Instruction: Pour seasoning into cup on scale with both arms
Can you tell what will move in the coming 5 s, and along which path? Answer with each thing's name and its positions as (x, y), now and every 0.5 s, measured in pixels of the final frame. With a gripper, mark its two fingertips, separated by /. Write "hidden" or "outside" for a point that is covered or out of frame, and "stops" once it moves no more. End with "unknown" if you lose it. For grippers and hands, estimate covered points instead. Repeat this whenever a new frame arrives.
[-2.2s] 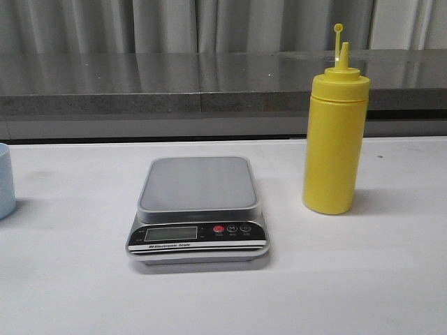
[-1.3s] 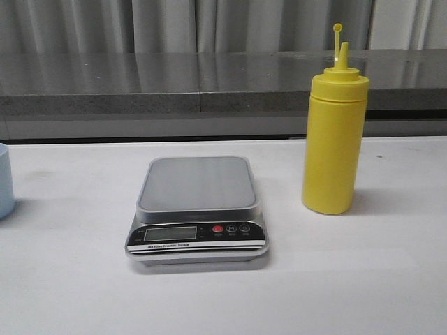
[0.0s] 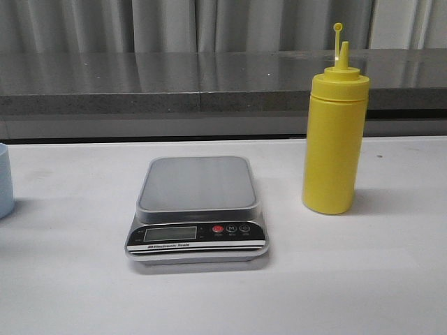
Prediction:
light blue cup: (3, 181) (3, 181) (3, 181) (3, 181) (13, 171) (60, 121) (172, 98) (194, 141) (196, 149) (198, 150) (200, 151)
robot's left gripper: outside outside outside outside outside (26, 102)/(29, 101) (150, 79)/(152, 79) (177, 124)/(179, 124) (178, 133)/(180, 133) (169, 140)/(191, 140) (159, 90)/(193, 89)

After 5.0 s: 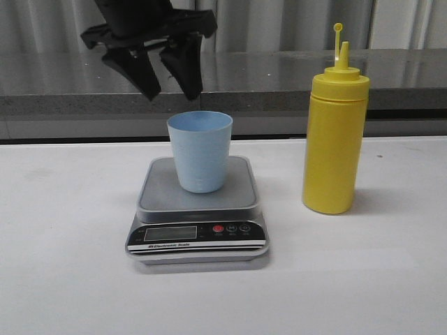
robot's left gripper: (159, 90)/(193, 89) (34, 2)/outside outside outside stops
robot's right gripper: outside outside outside outside outside outside outside outside outside (435, 68)/outside (373, 110)/(425, 102)

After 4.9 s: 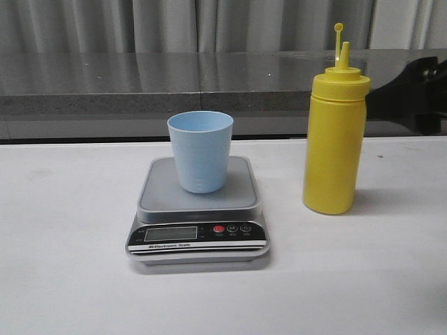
yellow squeeze bottle: (335, 137) (335, 137) (335, 137) (335, 137) (336, 133) (330, 114) (317, 96) (298, 82) (289, 79) (282, 76) (284, 71)
robot's right gripper: (384, 108)/(438, 99) (343, 145)/(391, 139) (328, 142)/(374, 137) (313, 142)/(356, 138) (313, 143)/(348, 140) (309, 123)/(342, 107) (303, 119)/(323, 90) (290, 104)/(299, 67) (288, 97)/(286, 59) (286, 97)/(270, 60) (288, 90)/(268, 55)

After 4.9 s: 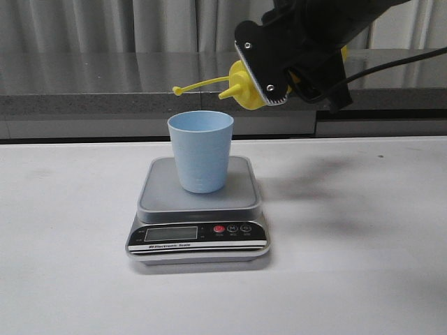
yellow squeeze bottle: (285, 71) (279, 68) (279, 68) (285, 62) (307, 44) (336, 62) (342, 100) (333, 127) (330, 135) stops
robot's right gripper: (289, 91)/(270, 55) (283, 86)/(261, 52) (283, 86)/(263, 50) (281, 86)/(276, 47) (293, 43)/(318, 15) (316, 69)/(353, 61) (318, 107)/(355, 99) (308, 140)/(343, 132) (303, 145)/(337, 136) (301, 147)/(344, 137) (307, 149)/(351, 140)

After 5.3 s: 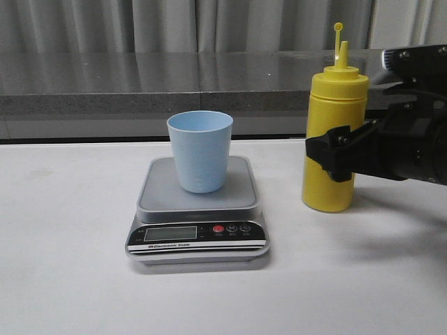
robot's right gripper: (318, 150)/(364, 141) (383, 108)/(441, 105) outside outside stops

